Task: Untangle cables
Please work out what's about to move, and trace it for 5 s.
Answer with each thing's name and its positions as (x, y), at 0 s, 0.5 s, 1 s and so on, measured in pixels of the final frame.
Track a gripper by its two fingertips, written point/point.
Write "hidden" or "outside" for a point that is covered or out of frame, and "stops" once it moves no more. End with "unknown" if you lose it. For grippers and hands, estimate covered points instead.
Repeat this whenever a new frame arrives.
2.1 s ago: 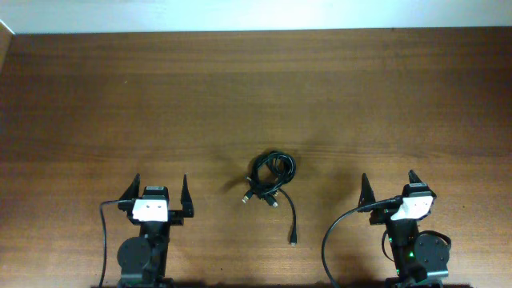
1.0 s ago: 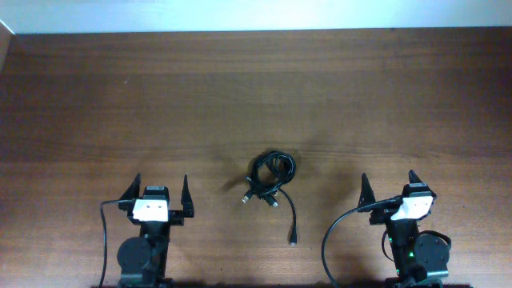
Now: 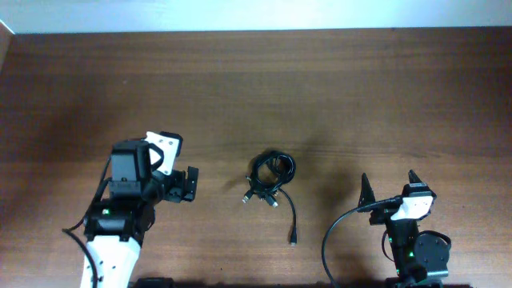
black tangled cable bundle: (273, 178) (273, 178) (273, 178) (273, 178) (273, 178) (271, 177) (267, 170) (278, 161) (287, 156) (304, 135) (329, 117)
robot's left gripper: (155, 164)/(195, 173) (186, 167)/(221, 184) (235, 152)/(261, 181) (250, 147)/(269, 171) (253, 147)/(270, 174) (255, 153)/(266, 171) (259, 145)/(260, 147) (287, 139)/(287, 142) (298, 150)/(297, 153) (307, 84)/(308, 86) (317, 87)/(318, 88)
robot's right gripper: (365, 174)/(408, 170) (365, 174)/(408, 170) (365, 174)/(408, 170) (365, 174)/(408, 170) (365, 174)/(408, 170) (365, 174)/(408, 170) (365, 174)/(408, 170) (356, 182)/(393, 176) (342, 199)/(371, 181) (342, 156)/(367, 135) (334, 144)/(349, 134)

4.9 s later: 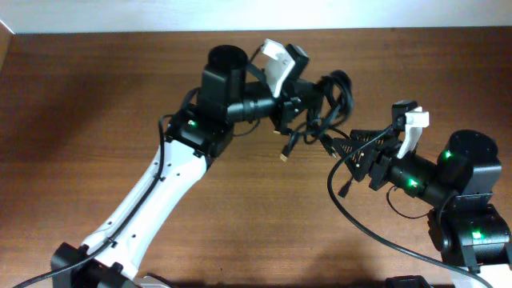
black tangled cable bundle: (326, 114) (341, 131) (330, 126) (343, 139) (356, 153) (366, 159) (365, 134) (364, 110) (347, 95) (320, 86) (312, 86)
robot's left gripper: (325, 93)/(326, 95) (336, 111)/(337, 112) (322, 105)/(324, 106) (335, 116)/(336, 117) (344, 139)/(344, 140) (339, 142)/(339, 143) (290, 82)/(291, 83) (335, 92)/(336, 93) (326, 95)/(326, 96) (307, 78)/(307, 78) (298, 66)/(298, 66)
robot's right gripper: (334, 140)/(350, 132) (341, 143)/(357, 134) (341, 144)/(358, 135) (349, 138)/(367, 133) (391, 130)/(416, 135) (383, 131)/(413, 132) (333, 175)/(355, 165) (370, 141)/(392, 147) (437, 142)/(464, 162) (356, 161)/(356, 161) (346, 168)/(363, 162)

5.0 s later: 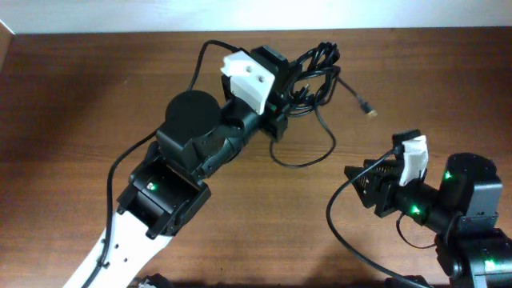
black tangled cable bundle: (312, 86) (341, 83) (355, 91) (320, 96) (318, 148) (333, 162) (342, 154) (346, 152) (348, 150) stops
robot's left gripper: (298, 66)/(298, 66) (340, 75)/(340, 75) (336, 62)/(336, 62) (306, 72)/(306, 72) (306, 121)/(306, 121) (324, 138)/(324, 138) (320, 124)/(306, 180) (333, 105)/(342, 146) (337, 129)/(339, 140) (342, 134)/(342, 135) (343, 131)/(343, 147)
robot's right gripper: (346, 168)/(363, 162) (323, 156)/(334, 140) (322, 151)/(322, 151) (336, 158)/(354, 140) (348, 158)/(371, 134) (337, 178)/(356, 146) (356, 145)/(356, 145) (353, 152)/(353, 152) (351, 153)/(351, 153) (357, 150)/(357, 150) (357, 151)/(357, 150)

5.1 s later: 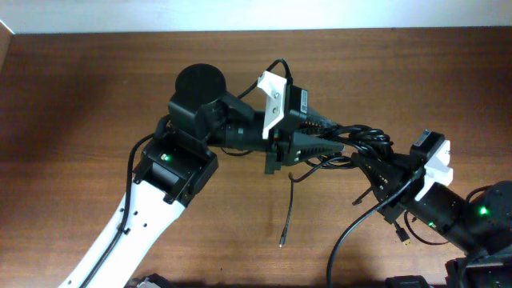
black tangled cable bundle: (350, 150) (357, 146) (342, 150) (326, 165) (331, 164) (342, 148) (326, 130) (329, 139) (343, 131) (343, 130) (334, 130)
robot's left gripper: (343, 132)/(342, 148) (349, 127)/(349, 129) (293, 109)/(293, 111) (298, 85)/(292, 130) (310, 107)/(293, 155) (333, 132)/(333, 136) (305, 120)/(305, 120) (308, 107)/(308, 107) (337, 120)/(337, 120) (352, 143)/(352, 143) (300, 99)/(300, 99)
robot's right gripper: (357, 151)/(357, 150) (373, 135)/(373, 135) (367, 146)/(368, 145) (339, 177)/(339, 177) (358, 141)/(358, 141) (361, 137)/(362, 137) (365, 133)/(406, 120) (357, 145)/(390, 128) (379, 130)/(424, 126) (380, 108)/(426, 113) (425, 112)/(474, 130)

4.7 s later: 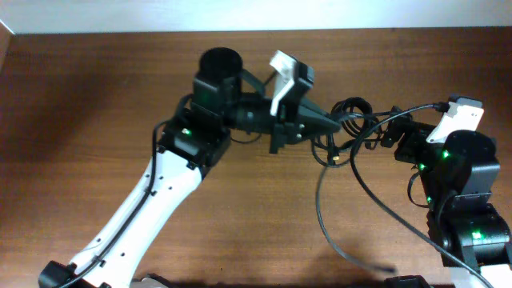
black tangled cable bundle: (349, 134) (320, 126) (336, 139) (341, 150) (335, 142) (349, 120) (347, 129) (335, 151) (327, 166) (323, 177) (325, 180)
robot's left gripper: (343, 131)/(343, 131) (300, 100)/(300, 100) (326, 115)/(326, 115) (355, 110)/(343, 166) (338, 121)/(329, 169) (309, 106)/(326, 143) (314, 102)/(324, 156) (332, 114)/(332, 175) (347, 144)/(342, 179) (345, 153)/(345, 154) (324, 117)/(324, 117)
robot's right gripper: (396, 108)/(445, 119) (383, 122)/(430, 120) (348, 164)/(371, 157) (357, 140)/(357, 140) (352, 132)/(352, 131) (379, 96)/(379, 96) (372, 103)/(372, 103) (355, 133)/(355, 133) (353, 137)/(354, 137) (350, 145)/(350, 145) (353, 119)/(372, 101)

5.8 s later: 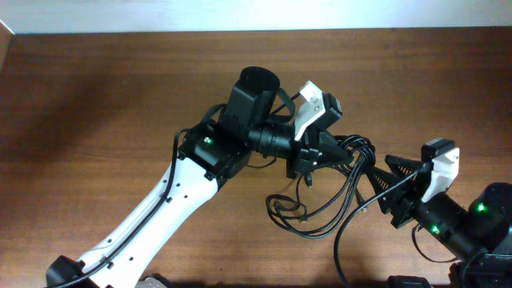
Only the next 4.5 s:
black tangled cable bundle: (330, 186) (341, 174) (342, 178) (342, 179) (348, 165) (348, 178) (350, 183) (353, 185) (354, 181) (348, 160)
robot's left gripper: (352, 158)/(352, 158) (361, 153)/(361, 153) (358, 149)/(358, 149) (362, 156)/(362, 156) (350, 122)/(350, 122) (361, 155)/(361, 155) (350, 133)/(350, 133) (343, 128)/(343, 128) (363, 164)/(363, 164) (338, 125)/(338, 125)
robot's right gripper: (367, 166)/(384, 158) (378, 160)/(378, 160) (385, 152)/(405, 148) (376, 157)/(376, 157) (375, 161)/(385, 157) (386, 152)/(386, 152) (388, 158)/(388, 158) (402, 168)/(408, 170) (379, 158)/(390, 154) (382, 158)/(382, 158)

